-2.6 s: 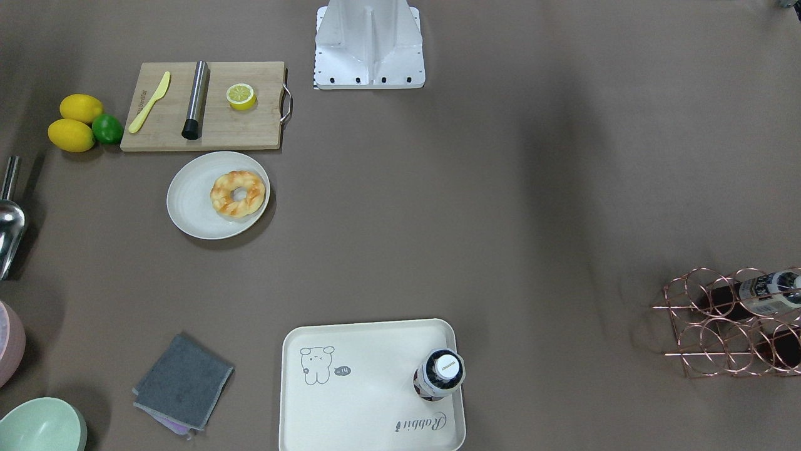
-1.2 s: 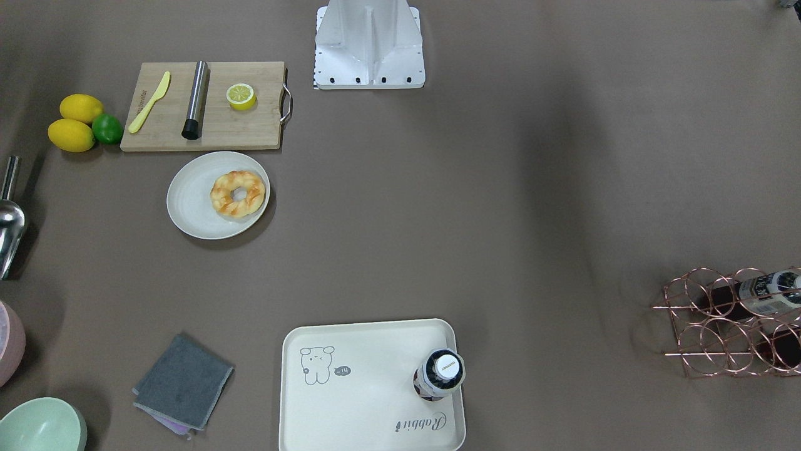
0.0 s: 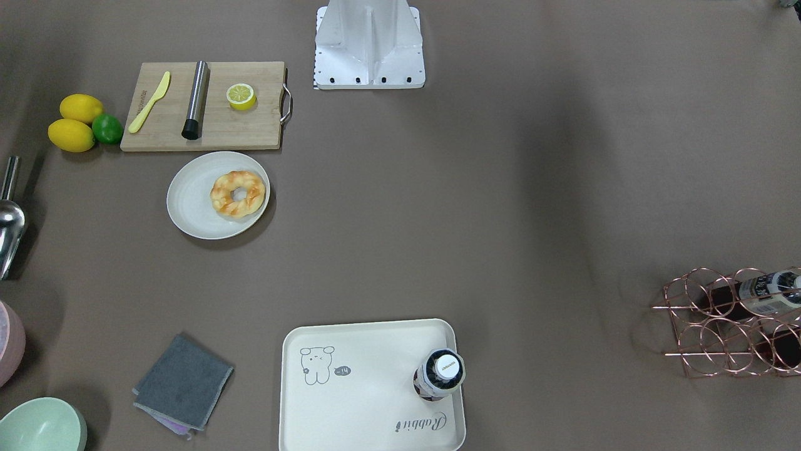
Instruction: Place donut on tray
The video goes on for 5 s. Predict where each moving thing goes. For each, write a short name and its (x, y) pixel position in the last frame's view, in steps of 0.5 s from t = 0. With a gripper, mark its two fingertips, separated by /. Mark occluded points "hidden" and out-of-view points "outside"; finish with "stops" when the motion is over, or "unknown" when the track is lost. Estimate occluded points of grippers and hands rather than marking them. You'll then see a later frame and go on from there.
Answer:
white round plate: (218, 195) (218, 195) (218, 195) (218, 195) (218, 195) (218, 195) (218, 195) (218, 195) (219, 195) (229, 191) (239, 188)
golden donut: (238, 194) (238, 194) (238, 194) (238, 194) (238, 194) (238, 194) (238, 194) (238, 194) (239, 194) (249, 189) (258, 185)
black robot gripper: outside outside outside outside (118, 148)/(120, 155) (154, 157)/(156, 163) (188, 166)/(189, 172) (191, 170)/(192, 177) (193, 175)/(194, 181) (193, 179)/(194, 184) (194, 183)/(194, 188)

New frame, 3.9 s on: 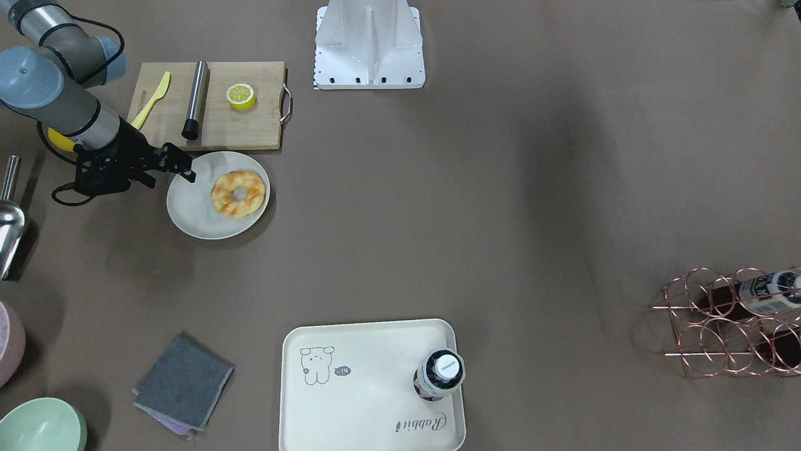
white round plate: (218, 195) (228, 192) (237, 188) (250, 191) (262, 194) (295, 289) (320, 359) (328, 363) (333, 370) (335, 381) (335, 383)
golden donut: (238, 194) (247, 190) (256, 186) (270, 188) (285, 190) (317, 283) (343, 351) (349, 357) (354, 364) (355, 375) (355, 377)
black robot gripper: (193, 174)/(194, 180) (193, 178)/(194, 184) (194, 182)/(194, 187) (203, 186)/(203, 191) (213, 189)/(213, 194) (243, 279)/(242, 284) (268, 345)/(267, 350) (282, 350)/(280, 355) (292, 356)/(291, 361) (298, 362)/(297, 368) (262, 333)/(261, 340)

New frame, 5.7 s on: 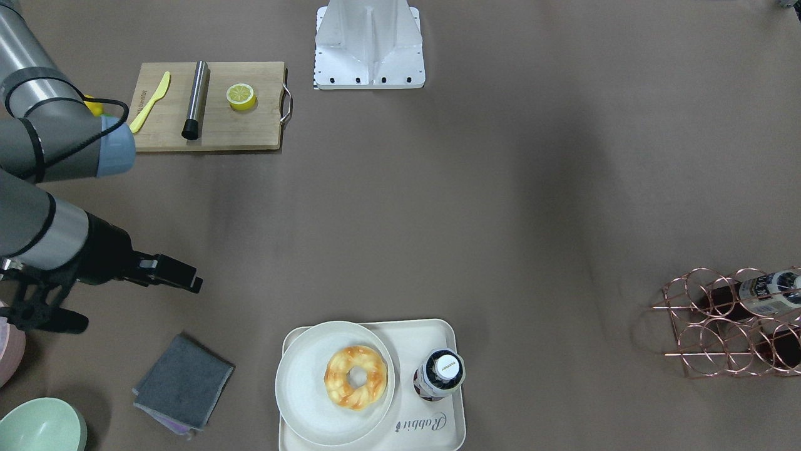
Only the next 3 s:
black robot gripper: (200, 282)/(199, 289) (120, 227)/(119, 234) outside outside outside outside outside

